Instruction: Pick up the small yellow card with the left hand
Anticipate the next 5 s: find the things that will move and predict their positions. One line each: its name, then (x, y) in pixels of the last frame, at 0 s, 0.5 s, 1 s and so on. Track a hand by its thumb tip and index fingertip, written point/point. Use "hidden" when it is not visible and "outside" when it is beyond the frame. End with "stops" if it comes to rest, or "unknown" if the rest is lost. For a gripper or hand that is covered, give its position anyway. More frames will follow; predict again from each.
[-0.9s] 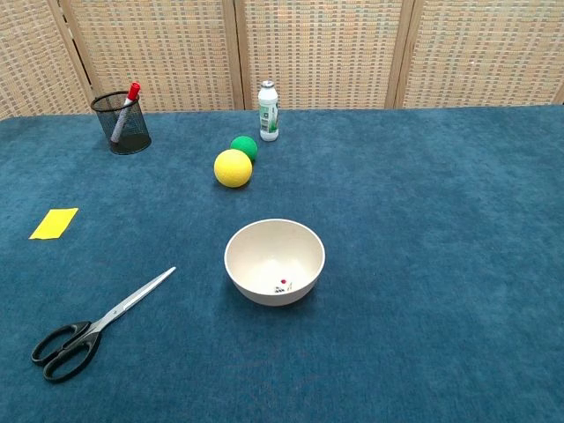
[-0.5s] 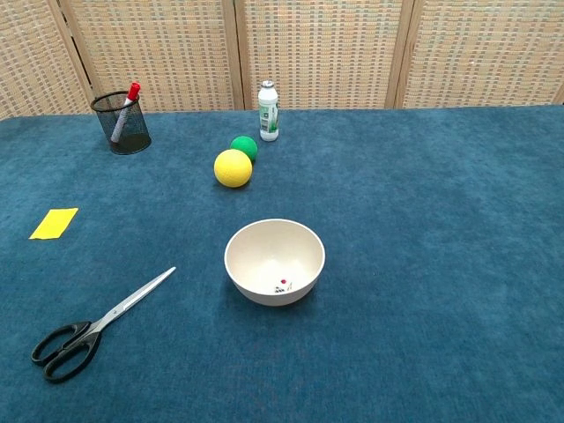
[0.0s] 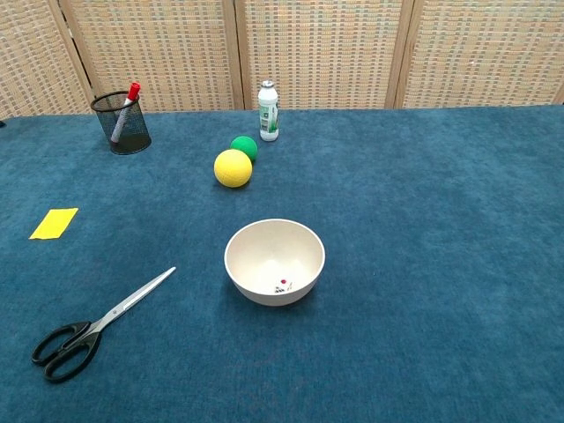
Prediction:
left robot hand: (0, 194)/(5, 124) (25, 230)/(53, 160) (29, 237)/(53, 174) (40, 237)/(60, 176) (48, 235)/(68, 175) (63, 205)/(79, 152) (33, 197)/(55, 158) (26, 228)/(40, 209) (35, 234)/(42, 219) (42, 233)/(45, 225) (49, 219)/(50, 215)

